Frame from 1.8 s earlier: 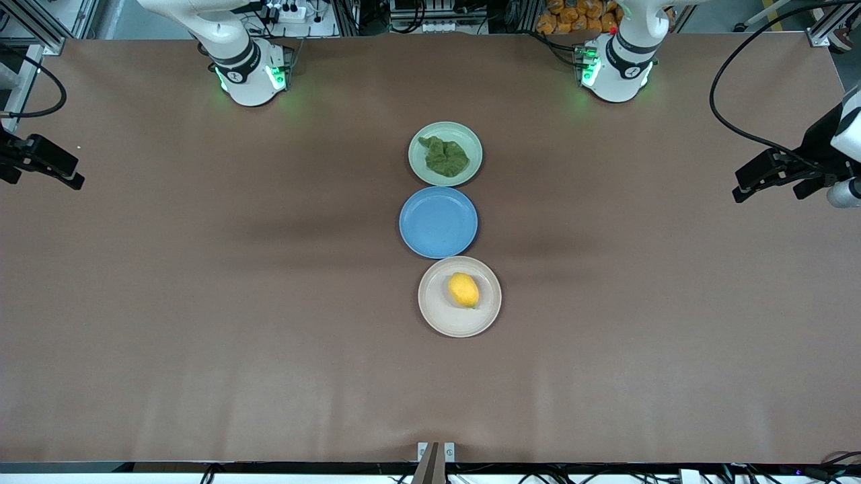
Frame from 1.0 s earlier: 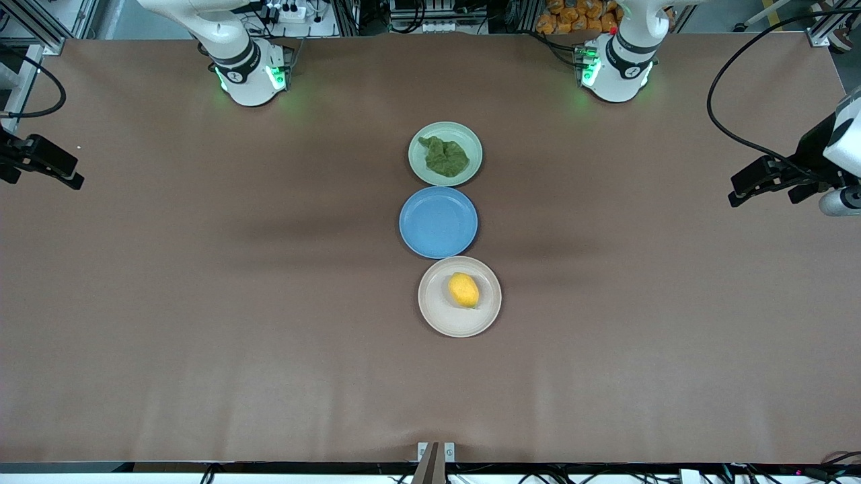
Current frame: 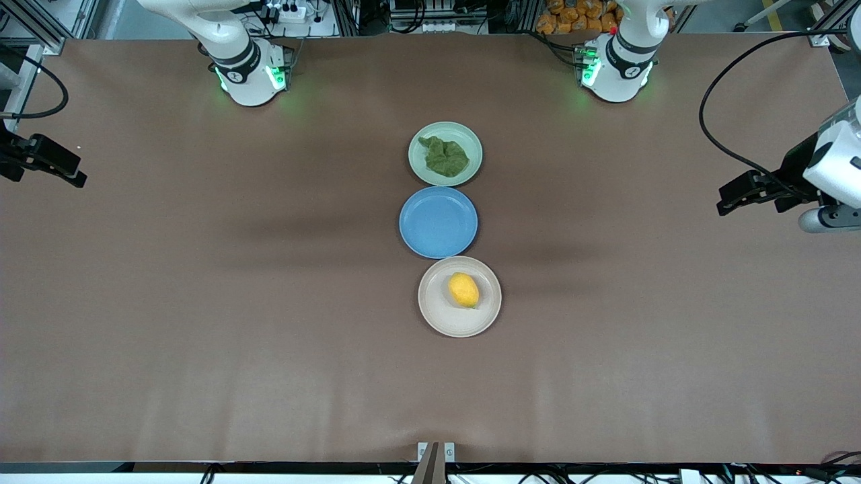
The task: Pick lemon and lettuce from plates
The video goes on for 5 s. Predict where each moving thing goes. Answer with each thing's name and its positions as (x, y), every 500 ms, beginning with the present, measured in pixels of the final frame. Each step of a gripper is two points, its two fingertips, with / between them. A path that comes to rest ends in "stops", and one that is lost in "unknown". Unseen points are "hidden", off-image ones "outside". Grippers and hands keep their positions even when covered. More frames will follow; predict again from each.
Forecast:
robot's left gripper: (721, 212)/(774, 208) (707, 216)/(759, 214) (692, 219)/(742, 217) (672, 219)/(722, 219) (657, 219)/(706, 221) (625, 230)/(672, 234) (590, 241)/(635, 245) (535, 260)/(578, 261) (487, 278)/(525, 276) (466, 284)/(500, 276) (458, 289)/(491, 281)
robot's right gripper: (23, 176)/(81, 182) (23, 176)/(81, 182) (26, 174)/(84, 180) (55, 174)/(110, 183) (150, 175)/(200, 189) (211, 181)/(258, 194) (305, 180)/(345, 194) (377, 163)/(411, 179) (417, 147)/(446, 164) (425, 146)/(452, 163) (429, 145)/(455, 162)

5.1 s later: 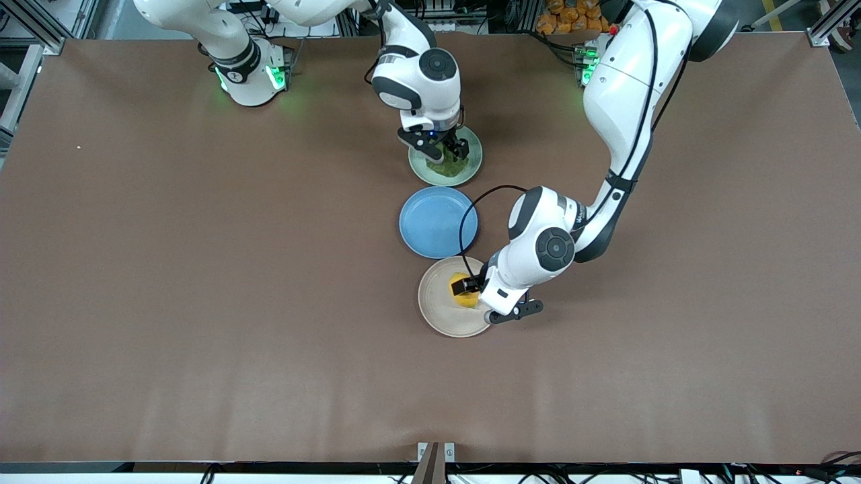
yellow lemon: (463, 289) (463, 289) (463, 289) (463, 292) (463, 293) (463, 294) (465, 295) (469, 295) (477, 296) (502, 298) (526, 299)
green lettuce leaf: (444, 156) (444, 156) (444, 156) (441, 158) (435, 160) (410, 160) (350, 172) (264, 205) (202, 231) (204, 235) (205, 239)
robot's left gripper: (457, 291)/(490, 283) (446, 293)/(478, 283) (443, 294)/(473, 284) (441, 292)/(470, 283) (443, 295)/(473, 285) (444, 297)/(474, 286) (447, 298)/(468, 291) (446, 301)/(467, 294) (462, 300)/(484, 291) (471, 302)/(493, 293) (507, 308)/(530, 299)
robot's right gripper: (429, 143)/(455, 160) (427, 142)/(453, 158) (428, 145)/(452, 160) (437, 154)/(445, 159) (438, 161)/(439, 162) (412, 162)/(413, 163) (348, 176)/(349, 176) (268, 213)/(270, 214) (198, 224)/(199, 225) (197, 226)/(199, 226) (207, 233)/(209, 234)

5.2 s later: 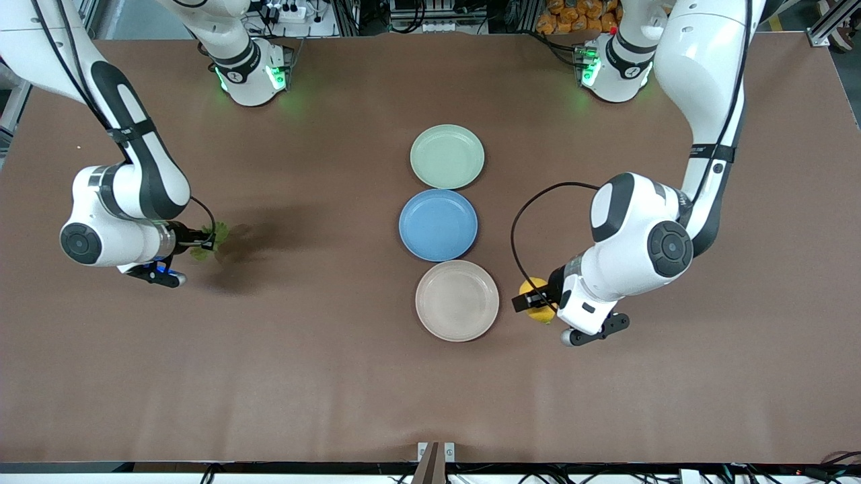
yellow lemon: (537, 300) (563, 294) (590, 289) (609, 285) (613, 283) (618, 280) (622, 275) (626, 270) (630, 264) (633, 260) (637, 266)
green lettuce leaf: (206, 241) (213, 242) (221, 244) stops
robot's left gripper: (518, 306)/(542, 298) (545, 298)/(571, 293) (573, 291)/(600, 289) (596, 287)/(624, 288) (597, 285)/(625, 285) (597, 284)/(624, 284) (597, 275)/(625, 276) (605, 272)/(633, 273) (611, 266)/(638, 267) (616, 258)/(642, 258) (620, 267)/(645, 268)
robot's right gripper: (202, 234)/(211, 237) (163, 233)/(198, 243) (142, 236)/(183, 246) (91, 231)/(141, 235) (27, 185)/(85, 188) outside/(58, 165) (2, 181)/(62, 185) (2, 191)/(61, 199) (6, 195)/(65, 203) (7, 195)/(66, 202) (18, 197)/(79, 198)

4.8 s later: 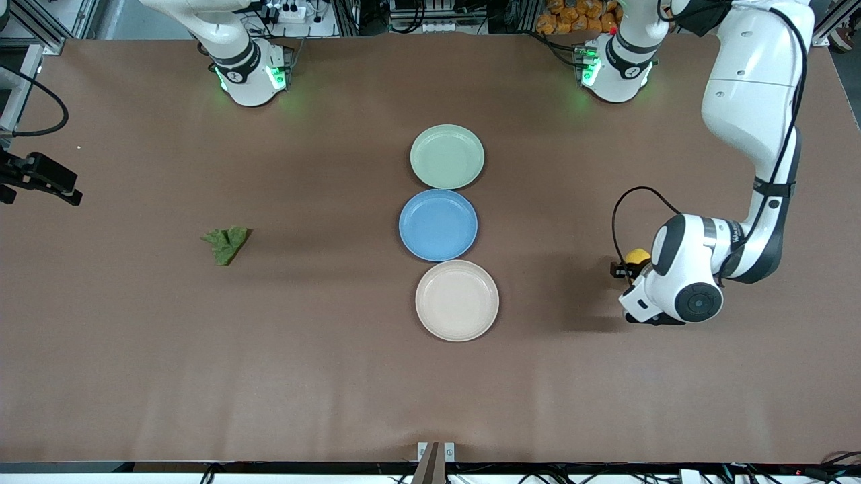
robot's left gripper: (622, 265)/(647, 265) (618, 269)/(643, 270) (613, 270)/(647, 271) (616, 277)/(653, 278) (622, 281)/(660, 282) (633, 285)/(674, 286) (651, 289)/(694, 288) (655, 289)/(699, 287) (656, 277)/(700, 276) (675, 258)/(726, 258) (701, 202)/(759, 201)

